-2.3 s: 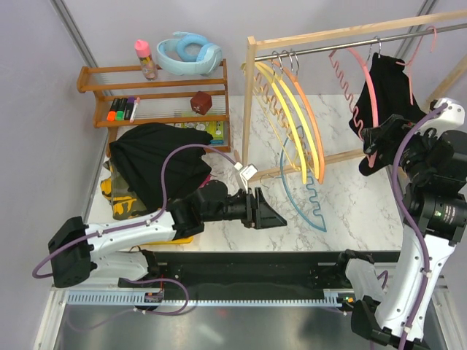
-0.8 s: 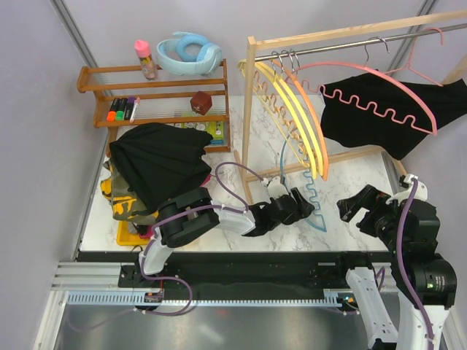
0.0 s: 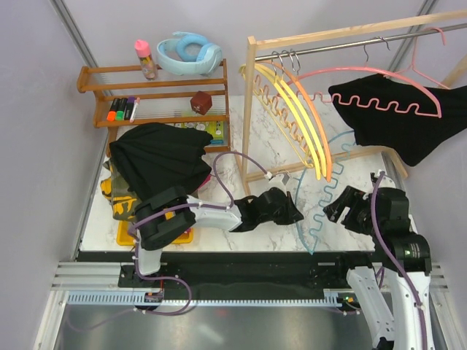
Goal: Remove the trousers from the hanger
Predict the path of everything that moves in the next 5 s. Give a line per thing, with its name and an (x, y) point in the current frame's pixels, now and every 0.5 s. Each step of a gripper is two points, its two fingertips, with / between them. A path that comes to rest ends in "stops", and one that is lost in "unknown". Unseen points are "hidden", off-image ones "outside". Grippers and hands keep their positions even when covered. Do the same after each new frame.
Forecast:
blue plastic hanger: (322, 187) (315, 196) (314, 204) (314, 210) (294, 209) (299, 222) (300, 227) (287, 226) (287, 199) (283, 188) (289, 181)
black trousers: (400, 117) (393, 113) (392, 114) (394, 118) (389, 110) (390, 117) (387, 109) (388, 114) (385, 111) (390, 107) (387, 108)
pink plastic hanger: (363, 91) (366, 92) (367, 95) (366, 98) (368, 101) (364, 103) (358, 104) (359, 104) (353, 101) (354, 97) (351, 100)
robot's left gripper: (301, 217)/(301, 217) (289, 222)/(289, 222) (288, 227)/(288, 227) (285, 231)/(286, 232) (258, 229)/(272, 239) (265, 202)/(281, 208) (271, 215)/(281, 218) (270, 215)/(270, 215) (265, 193)/(265, 193) (270, 184)/(270, 184) (276, 169)/(276, 169)
robot's right gripper: (325, 209)/(345, 216) (324, 195)/(336, 201) (304, 185)/(313, 193) (289, 185)/(289, 186) (284, 185)/(284, 185) (281, 203)/(281, 203) (279, 211)/(279, 211) (287, 215)/(302, 216) (299, 235)/(315, 234) (307, 198)/(330, 197) (303, 203)/(320, 193)

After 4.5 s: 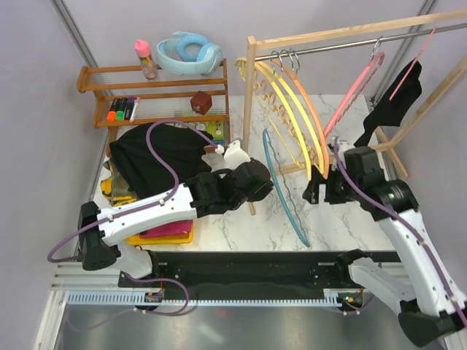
blue plastic hanger: (283, 188) (289, 181) (298, 183) (311, 193) (320, 194) (330, 195) (334, 198) (345, 196) (349, 192) (349, 190) (346, 193)
pink plastic hanger: (354, 96) (351, 100) (350, 102) (352, 101) (355, 102) (358, 103) (361, 104) (361, 104) (361, 103) (366, 101) (368, 98)
orange plastic hanger: (301, 117) (296, 120) (293, 122) (291, 122) (295, 119) (300, 116) (302, 115) (315, 115) (321, 113) (310, 114) (301, 117)
robot's left gripper: (270, 183)/(270, 183) (277, 167)/(277, 167) (273, 167)/(273, 167) (266, 175)/(277, 164) (250, 178)/(269, 166) (262, 183)/(279, 182) (268, 181)/(282, 186) (269, 174)/(282, 181) (270, 177)/(283, 183) (271, 178)/(283, 185) (274, 179)/(284, 188)
robot's right gripper: (305, 196)/(329, 194) (301, 205)/(317, 195) (303, 218)/(314, 212) (301, 230)/(301, 230) (317, 228)/(317, 228) (315, 209)/(315, 209) (314, 213)/(314, 213) (323, 214)/(323, 214) (321, 208)/(321, 208) (326, 197)/(326, 197) (312, 218)/(312, 218)

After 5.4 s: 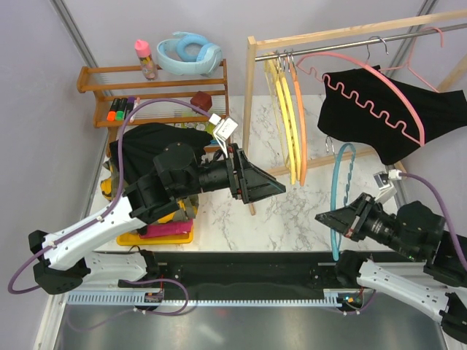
blue plastic hanger: (341, 197) (331, 177) (338, 168) (347, 154) (351, 157) (354, 156) (352, 154) (343, 148) (325, 141) (323, 142) (320, 143)
pink plastic hanger: (367, 95) (366, 96) (364, 93) (373, 88) (361, 90) (362, 90) stops
robot's left gripper: (276, 179)/(285, 187) (277, 178)/(285, 186) (270, 180)/(276, 189) (270, 184)/(278, 195) (309, 221)/(320, 243) (315, 209)/(329, 225) (300, 195)/(322, 215) (319, 195)/(319, 195) (291, 188)/(293, 189) (286, 186)/(289, 188) (299, 186)/(302, 188)
robot's right gripper: (317, 215)/(317, 215) (308, 190)/(308, 190) (314, 178)/(314, 178) (306, 170)/(306, 170) (311, 171)/(311, 171) (312, 170)/(312, 170) (315, 170)/(315, 170) (311, 170)/(311, 170) (296, 186)/(310, 188) (280, 215)/(284, 215) (292, 218)/(298, 219)

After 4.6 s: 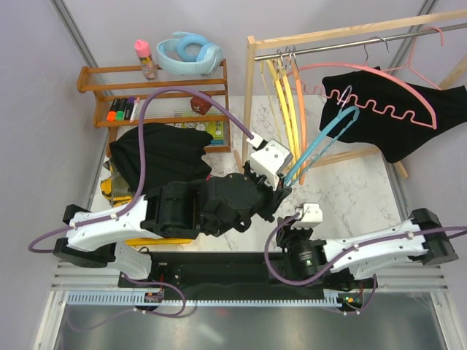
blue plastic hanger: (323, 143) (320, 143) (323, 140) (321, 163) (314, 156) (330, 117) (309, 116) (286, 116) (279, 118) (278, 118) (283, 117)
black trousers: (390, 112) (389, 110) (389, 111) (395, 121) (399, 127) (381, 94) (381, 96) (382, 99) (390, 107) stops
pink plastic hanger: (366, 93) (363, 93) (362, 91) (378, 104) (377, 93) (362, 90) (365, 93) (370, 96) (361, 96) (358, 97) (364, 97)
thin pink wire hanger: (414, 64) (414, 64) (414, 64) (425, 76) (426, 72) (402, 55) (403, 56) (406, 59) stops
orange plastic hanger: (300, 120) (297, 120) (298, 121) (298, 131) (291, 125) (284, 107) (276, 107) (268, 108) stops
yellow plastic hanger: (290, 119) (287, 119) (286, 119) (289, 130) (282, 127) (277, 111) (269, 110) (261, 110) (259, 112) stops
yellow plastic hanger: (281, 120) (279, 120) (276, 121) (281, 132) (272, 129) (271, 112) (263, 112) (254, 112) (251, 114) (247, 116) (247, 116)
robot's left gripper: (287, 185)/(289, 187) (299, 189)/(301, 190) (303, 199)/(306, 201) (299, 227)/(302, 229) (292, 216)/(295, 218) (321, 185)/(324, 186) (305, 180)/(308, 181) (276, 173)/(278, 174) (268, 175)/(271, 176) (270, 178)/(273, 179) (275, 179)/(278, 180)
robot's right gripper: (282, 216)/(286, 217) (292, 217)/(298, 219) (280, 205)/(301, 208) (284, 210)/(310, 213) (283, 211)/(307, 213) (287, 205)/(311, 208) (287, 204)/(311, 207) (286, 207)/(308, 209) (320, 153)/(333, 157) (288, 143)/(302, 145) (272, 133)/(284, 136)

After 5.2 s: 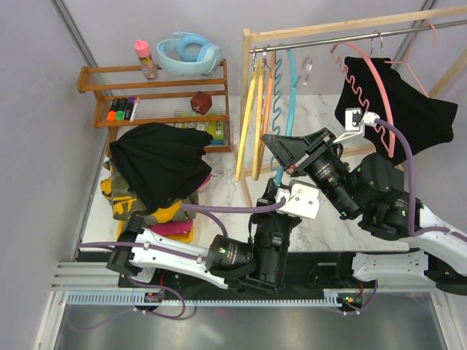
blue plastic hanger: (285, 117) (310, 135) (317, 144) (318, 149) (318, 149) (314, 146) (301, 136) (295, 120) (298, 101) (300, 87) (303, 105)
black trousers: (393, 109) (388, 108) (388, 105) (389, 107) (386, 104) (388, 107) (385, 105) (386, 105) (388, 105) (392, 105) (389, 101)
pink plastic hanger: (367, 97) (357, 98) (363, 98) (358, 98) (362, 97) (362, 98) (361, 98) (363, 97) (360, 97) (357, 98) (351, 97)
robot's left gripper: (277, 180)/(279, 181) (267, 186)/(301, 201) (256, 208)/(276, 225) (256, 207)/(271, 224) (235, 138)/(266, 154) (228, 138)/(262, 155) (201, 186)/(234, 210) (204, 193)/(237, 216) (208, 195)/(241, 219) stops
robot's right gripper: (268, 134)/(268, 134) (290, 142)/(291, 142) (296, 152)/(297, 152) (300, 160)/(301, 160) (296, 161)/(297, 161) (295, 162)/(296, 162) (277, 140)/(277, 140) (285, 113)/(285, 113) (282, 93)/(282, 93) (286, 80)/(287, 80) (288, 96)/(288, 96)

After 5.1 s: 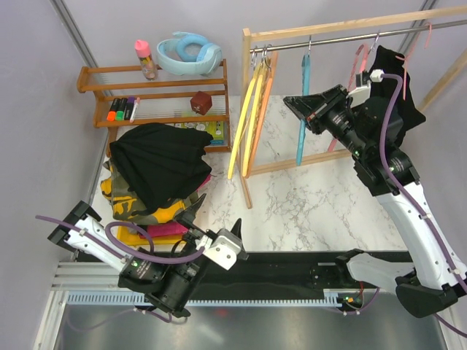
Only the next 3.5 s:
blue plastic hanger: (304, 108) (307, 103) (312, 100) (319, 98) (325, 95) (332, 98) (336, 101) (330, 102)
black trousers: (388, 100) (391, 104) (393, 106) (387, 101) (386, 102) (384, 111) (384, 103) (384, 114)
pink plastic hanger: (350, 97) (358, 97) (366, 98) (369, 99) (363, 97) (361, 98) (367, 101) (358, 93)
robot's left gripper: (208, 195)/(240, 218) (204, 194)/(237, 217) (201, 193)/(234, 216) (200, 193)/(233, 215) (199, 194)/(232, 216) (199, 194)/(232, 216) (196, 193)/(229, 215) (197, 202)/(228, 222)
robot's right gripper: (288, 99)/(288, 99) (283, 121)/(292, 129) (290, 146)/(310, 150) (299, 141)/(322, 140) (315, 133)/(342, 131) (333, 121)/(365, 120) (351, 164)/(381, 165) (314, 206)/(335, 211)

